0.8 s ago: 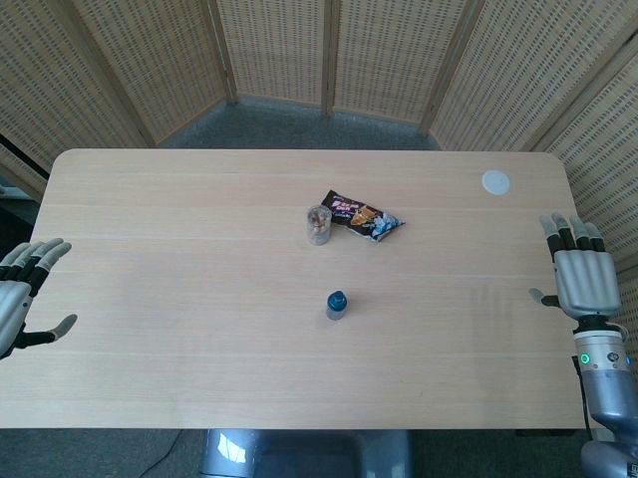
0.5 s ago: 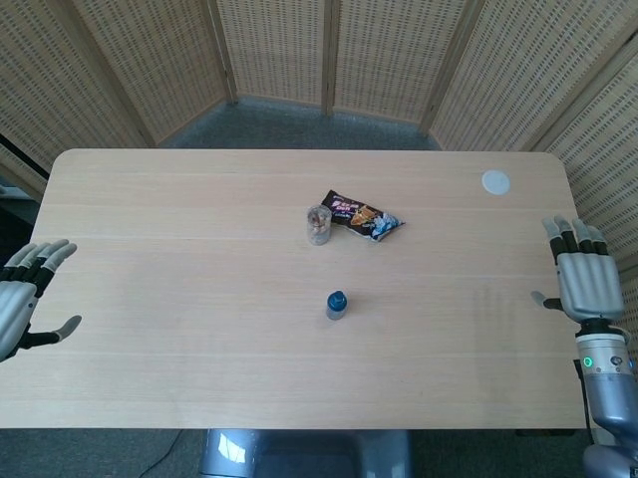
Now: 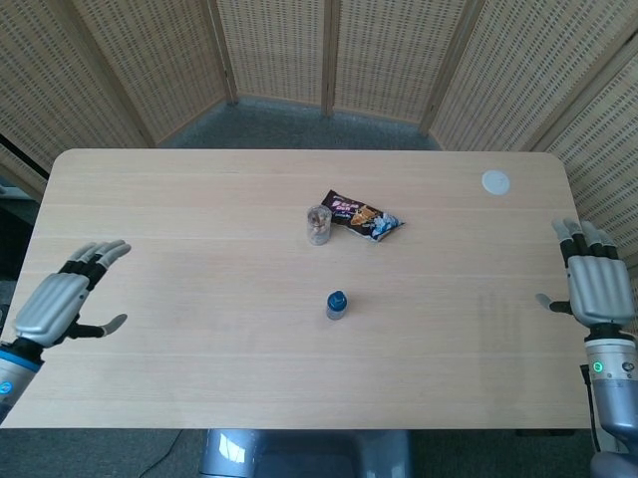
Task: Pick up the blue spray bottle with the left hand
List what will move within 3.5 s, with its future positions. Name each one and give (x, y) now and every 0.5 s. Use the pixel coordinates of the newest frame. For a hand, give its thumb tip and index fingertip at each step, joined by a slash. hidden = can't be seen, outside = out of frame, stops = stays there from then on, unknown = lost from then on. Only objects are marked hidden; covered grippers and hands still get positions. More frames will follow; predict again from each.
blue spray bottle: (337, 305) (337, 305) (337, 305) (337, 305) (337, 305) (332, 299) (319, 283) (301, 259)
left robot hand: (126, 316)/(130, 247) (208, 323)/(220, 255) (263, 324)/(275, 260) (308, 324)/(317, 264) (331, 320)/(338, 274) (333, 304)/(340, 282) (315, 279)/(321, 267) (297, 258)/(305, 244)
right robot hand: (538, 295)/(555, 221) (555, 298)/(581, 223) (565, 300)/(597, 224) (578, 302)/(616, 225) (591, 305)/(633, 227) (592, 306)/(636, 228) (586, 306)/(635, 228) (574, 306)/(621, 227)

